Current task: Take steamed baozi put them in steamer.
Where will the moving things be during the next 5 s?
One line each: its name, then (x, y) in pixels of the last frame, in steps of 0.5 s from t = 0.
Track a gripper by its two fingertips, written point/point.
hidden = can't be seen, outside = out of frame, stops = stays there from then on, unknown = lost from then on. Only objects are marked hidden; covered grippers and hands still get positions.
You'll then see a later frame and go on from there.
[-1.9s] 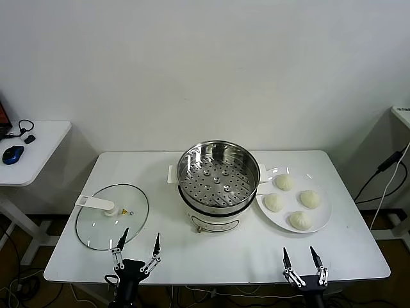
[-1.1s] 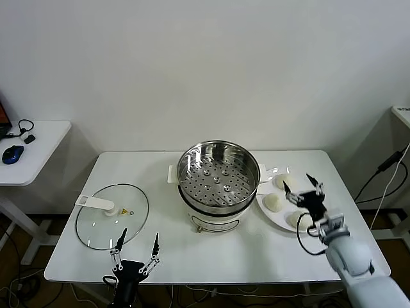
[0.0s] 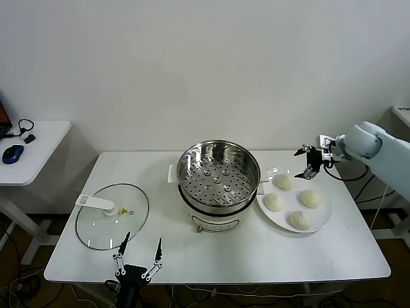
white baozi: (284, 182) (284, 182) (284, 182) (284, 182) (283, 182) (283, 182) (282, 182) (283, 179) (284, 159) (267, 139) (232, 142)
robot's right gripper: (298, 160)/(300, 181) (300, 163)/(306, 183) (291, 170)/(297, 189) (286, 171)/(291, 190) (285, 171)/(289, 190) (283, 172)/(288, 191) (283, 175)/(287, 190) (285, 171)/(289, 185) (280, 147)/(288, 161) (254, 130)/(268, 143) (218, 140)/(236, 148)

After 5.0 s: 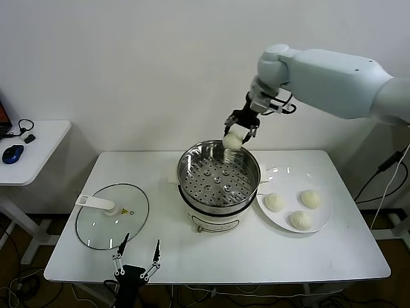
white baozi: (232, 142) (222, 155) (218, 161) (217, 162) stops
robot's right gripper: (218, 140)/(236, 148) (211, 155)/(229, 159) (209, 159)/(226, 163) (208, 158)/(225, 164) (206, 156)/(227, 163) (218, 146)/(241, 155) (252, 145)/(275, 158) (282, 160)/(296, 180) (278, 181)/(286, 201) (274, 188)/(280, 208) (273, 190)/(278, 210)

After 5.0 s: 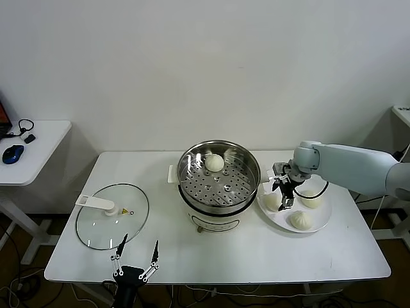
white baozi: (274, 202) (274, 201) (281, 198) (289, 186) (274, 166) (239, 160) (212, 168) (205, 172) (199, 176) stops
robot's right gripper: (273, 190)/(278, 210) (273, 192)/(278, 209) (281, 187)/(288, 204) (287, 175)/(295, 192) (272, 153)/(280, 171) (233, 149)/(241, 167) (207, 161)/(213, 178) (198, 164)/(203, 181) (194, 166)/(199, 183) (198, 162)/(204, 182) (231, 149)/(240, 170)

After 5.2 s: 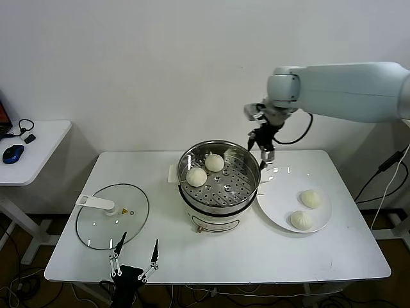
white baozi: (301, 220) (301, 220) (301, 220) (301, 220) (301, 220) (301, 220) (302, 217) (293, 209) (270, 195) (247, 181) (230, 183)
robot's right gripper: (251, 150)/(261, 170) (288, 166)/(298, 187) (299, 191)/(309, 212) (297, 204)/(307, 225) (297, 205)/(306, 226) (299, 210)/(306, 226) (299, 209)/(306, 224) (297, 196)/(307, 211) (283, 167)/(298, 180) (243, 162)/(261, 173) (218, 178)/(236, 186)

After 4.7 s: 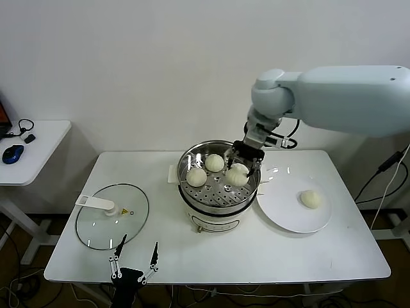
white baozi: (238, 175) (225, 188) (217, 195) stops
robot's right gripper: (229, 168)/(248, 177) (215, 183)/(233, 190) (208, 190)/(226, 196) (205, 188)/(227, 197) (225, 170)/(249, 182) (271, 154)/(291, 170) (303, 167)/(320, 186) (309, 181)/(322, 200) (309, 188)/(320, 207) (308, 190)/(317, 207) (311, 189)/(318, 203)

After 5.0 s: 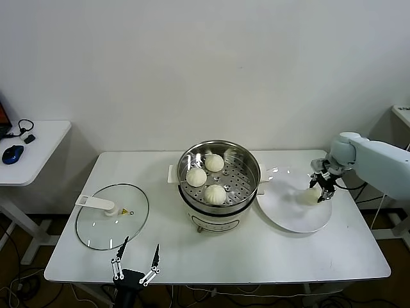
white baozi: (313, 196) (294, 178) (275, 159) (252, 159) (239, 169) (236, 175) stops
robot's right gripper: (311, 189)/(318, 203) (304, 169)/(310, 184) (280, 145)/(286, 161) (250, 147)/(256, 163) (237, 159)/(242, 175) (234, 166)/(239, 181) (236, 160)/(243, 181) (243, 140)/(244, 163) (248, 118)/(238, 141) (268, 105)/(247, 124) (285, 106)/(257, 119)

